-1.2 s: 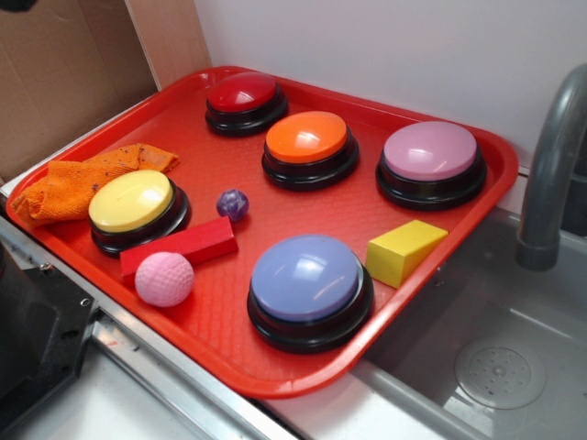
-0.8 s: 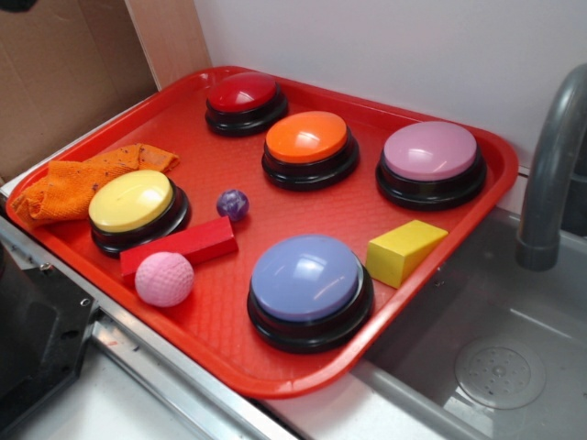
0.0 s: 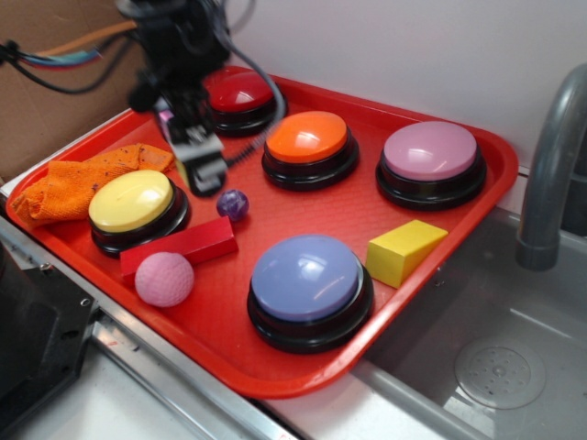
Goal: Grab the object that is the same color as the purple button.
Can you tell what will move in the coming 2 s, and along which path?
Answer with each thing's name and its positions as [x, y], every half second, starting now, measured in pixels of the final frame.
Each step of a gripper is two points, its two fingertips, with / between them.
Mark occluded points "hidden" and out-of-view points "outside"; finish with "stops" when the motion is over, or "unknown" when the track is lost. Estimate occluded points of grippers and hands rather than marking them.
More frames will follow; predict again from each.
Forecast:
small purple marbled ball: [233, 205] hidden [231, 206] [226, 197] [205, 143]
robot's right gripper: [183, 139]/[209, 176] [220, 188]/[250, 217] [222, 198]/[249, 227] [229, 203]/[250, 223] [208, 148]/[232, 164]

